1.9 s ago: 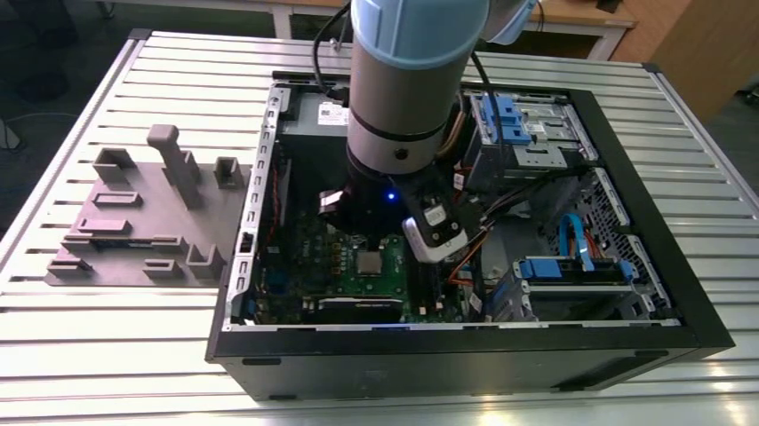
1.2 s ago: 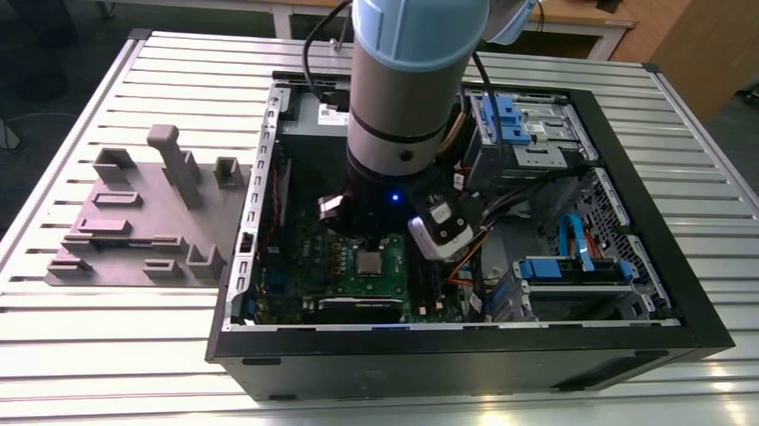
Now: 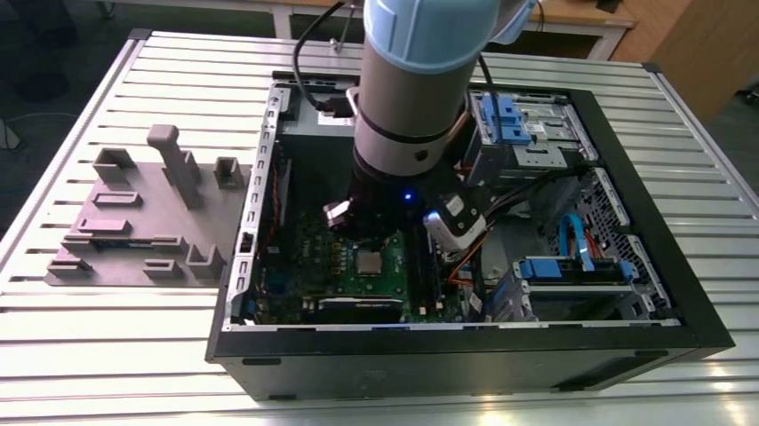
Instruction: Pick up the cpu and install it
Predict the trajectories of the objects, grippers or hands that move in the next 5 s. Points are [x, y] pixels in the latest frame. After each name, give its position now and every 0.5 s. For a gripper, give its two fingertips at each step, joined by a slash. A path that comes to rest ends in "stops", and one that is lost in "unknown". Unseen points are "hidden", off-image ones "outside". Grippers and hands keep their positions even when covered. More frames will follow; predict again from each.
gripper: [377, 248]/[377, 248] [385, 242]/[384, 242] [391, 238]/[391, 238] [390, 238]/[390, 238] [390, 239]/[390, 239] [389, 230]/[389, 230] [388, 231]/[388, 231] [388, 232]/[387, 232] [392, 231]/[392, 232] [394, 228]/[394, 228] [396, 223]/[396, 223]

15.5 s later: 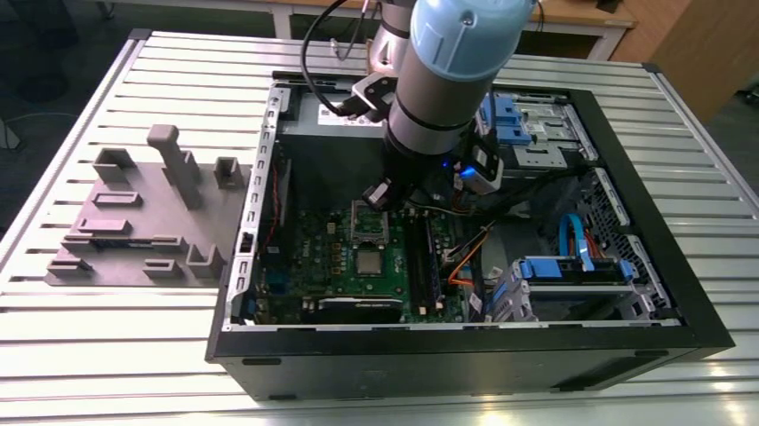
black power cable connector: [400, 217] [400, 216] [400, 215] [400, 214] [400, 214] [400, 214] [400, 214] [399, 208] [398, 201] stops
gripper: [397, 207]/[396, 207] [397, 206]/[396, 206] [397, 205]/[396, 206] [396, 205]/[396, 205] [396, 205]/[396, 205] [396, 205]/[396, 205] [396, 205]/[396, 205] [397, 198]/[397, 198] [397, 190]/[397, 190] stops

